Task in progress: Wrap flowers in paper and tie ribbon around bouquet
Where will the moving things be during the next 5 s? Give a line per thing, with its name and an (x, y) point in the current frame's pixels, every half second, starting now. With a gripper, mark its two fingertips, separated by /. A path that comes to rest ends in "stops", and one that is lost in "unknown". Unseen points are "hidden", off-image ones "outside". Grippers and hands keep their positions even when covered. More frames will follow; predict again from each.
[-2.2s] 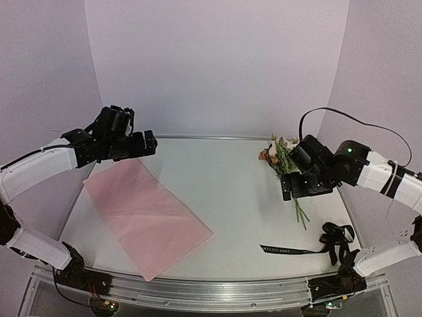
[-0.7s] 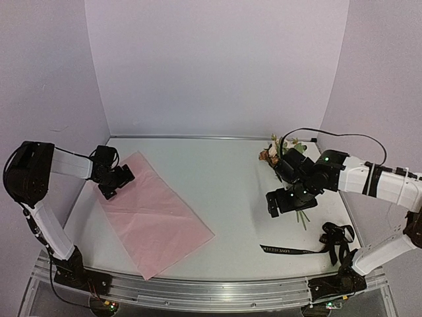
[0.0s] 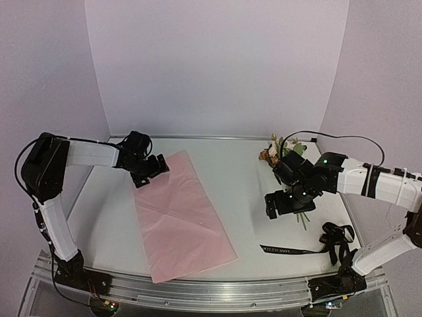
pink wrapping paper: (180, 217) (180, 217) (180, 217) (180, 217) (183, 214) (183, 211) (183, 210) (182, 207) (175, 203) (168, 199) (169, 198)
left gripper: (139, 187)/(169, 170) (123, 206)/(142, 191) (131, 222)/(147, 207) (137, 226)/(149, 214) (142, 220)/(151, 211) (145, 211)/(150, 206) (144, 218)/(152, 211) (148, 207)/(151, 204) (170, 189)/(174, 186) (193, 171)/(196, 168) (212, 170)/(216, 167)
right gripper: (272, 219)/(295, 213) (249, 223)/(273, 222) (229, 223)/(251, 226) (218, 223)/(237, 228) (213, 221)/(230, 226) (211, 220)/(227, 226) (210, 220)/(226, 226) (208, 219)/(225, 225) (210, 216)/(230, 221) (212, 212)/(236, 217) (229, 190)/(254, 195)

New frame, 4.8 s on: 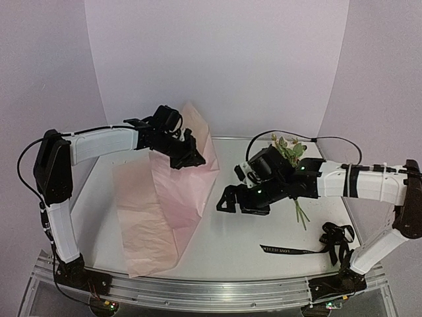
pink wrapping paper: (166, 198) (171, 199) (171, 199) (169, 201) (173, 204) (183, 213) (183, 215) (189, 213) (190, 213) (186, 212) (186, 212)
left gripper: (202, 164)/(206, 162) (224, 176)/(227, 174) (234, 188)/(251, 181) (212, 182)/(232, 174) (146, 198)/(165, 187) (101, 216)/(122, 196) (91, 239)/(112, 213) (106, 227)/(115, 217) (113, 202)/(115, 199) (97, 205)/(111, 187) (83, 235)/(101, 206)
right gripper: (218, 209)/(241, 212) (243, 167)/(268, 176) (255, 170)/(278, 182) (253, 181)/(277, 192) (252, 200)/(277, 207) (240, 216)/(264, 214) (226, 228)/(250, 225) (229, 236)/(252, 232) (228, 245)/(248, 242) (220, 237)/(243, 236) (225, 227)/(250, 228)

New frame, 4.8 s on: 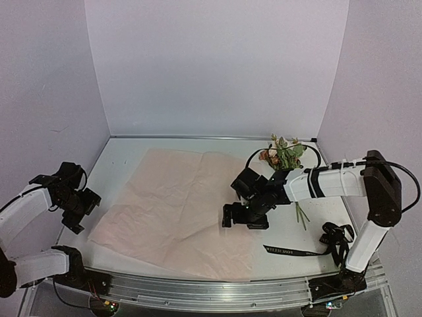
pink wrapping paper: (185, 212) (186, 212) (187, 211) (186, 207) (188, 198) stops
left gripper: (80, 232)/(100, 202) (88, 242)/(103, 215) (95, 245)/(105, 224) (96, 220)/(100, 214) (105, 183)/(108, 180) (98, 175)/(111, 165) (136, 173)/(155, 164) (173, 190)/(192, 183) (185, 199)/(204, 194) (186, 206)/(204, 200) (185, 210)/(203, 204)
right gripper: (224, 227)/(248, 228) (229, 228)/(253, 229) (233, 229)/(258, 230) (237, 228)/(261, 229) (246, 216)/(270, 220) (260, 197)/(283, 201) (279, 191)/(299, 193) (284, 195)/(301, 196) (288, 200)/(301, 201) (292, 205)/(299, 206) (293, 205)/(295, 205)

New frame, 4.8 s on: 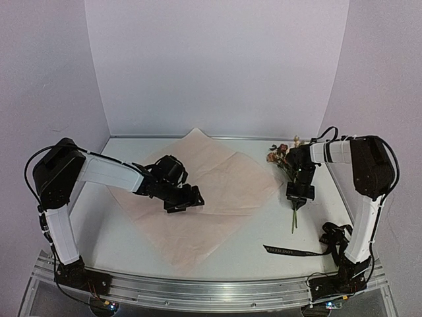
bunch of flowers: (291, 168) (286, 154) (280, 141) (230, 127) (206, 131) (203, 138) (200, 145) (198, 151) stops
left gripper: (185, 210)/(204, 204) (183, 209)/(202, 203) (181, 209)/(201, 201) (147, 192)/(165, 180) (146, 200)/(164, 189) (147, 203)/(164, 191) (149, 205)/(165, 194) (148, 208)/(164, 195) (141, 209)/(157, 195) (134, 210)/(151, 194) (124, 215)/(141, 198)
right gripper: (294, 209)/(297, 209) (290, 197)/(293, 197) (286, 184)/(289, 184) (230, 168)/(233, 168) (196, 172)/(198, 174) (194, 177)/(197, 179) (192, 183)/(195, 185) (193, 188)/(197, 190) (203, 190)/(213, 194) (214, 193)/(230, 198) (222, 208)/(238, 212)

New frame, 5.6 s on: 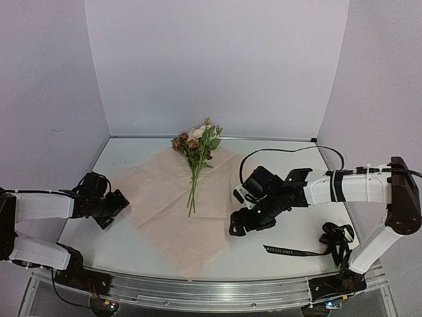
pink wrapping paper: (192, 199) (192, 199) (194, 198) (194, 197) (194, 197) (194, 197) (194, 197) (193, 201) (192, 206) stops
bunch of flowers: (196, 151) (196, 151) (198, 150) (197, 149) (197, 150) (197, 150) (197, 150) (196, 155) (196, 160) stops
left gripper: (111, 223)/(129, 203) (122, 215)/(134, 203) (132, 203)/(136, 199) (130, 201)/(132, 199) (129, 197)/(132, 195) (129, 197)/(132, 194) (129, 197)/(132, 194) (126, 193)/(131, 187) (121, 188)/(129, 179) (135, 189)/(144, 183) (163, 197)/(170, 196)
right gripper: (230, 233)/(243, 234) (229, 235)/(242, 237) (221, 243)/(233, 248) (206, 259)/(222, 266) (193, 277)/(213, 282) (186, 283)/(201, 285) (188, 278)/(194, 279) (190, 258)/(194, 259) (191, 237)/(195, 238) (190, 217)/(193, 219) (187, 205)/(190, 206)

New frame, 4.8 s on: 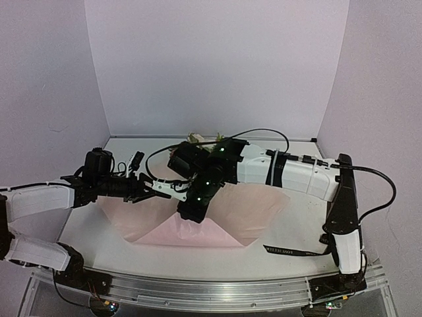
left gripper: (156, 194)/(165, 194) (170, 200)/(175, 197) (174, 201)/(178, 198) (177, 201)/(179, 199) (178, 199)/(180, 196) (180, 190)/(182, 188) (181, 186)/(183, 183) (183, 186)/(184, 183) (184, 186)/(186, 183) (185, 186)/(187, 183) (172, 168)/(178, 166)
right gripper: (187, 209)/(191, 210) (186, 200)/(189, 201) (185, 200)/(189, 202) (185, 201)/(189, 202) (193, 206)/(202, 210) (217, 208)/(227, 212) (228, 212)/(237, 215) (227, 217)/(235, 220) (226, 222)/(233, 224) (227, 225)/(234, 227) (229, 226)/(235, 228)

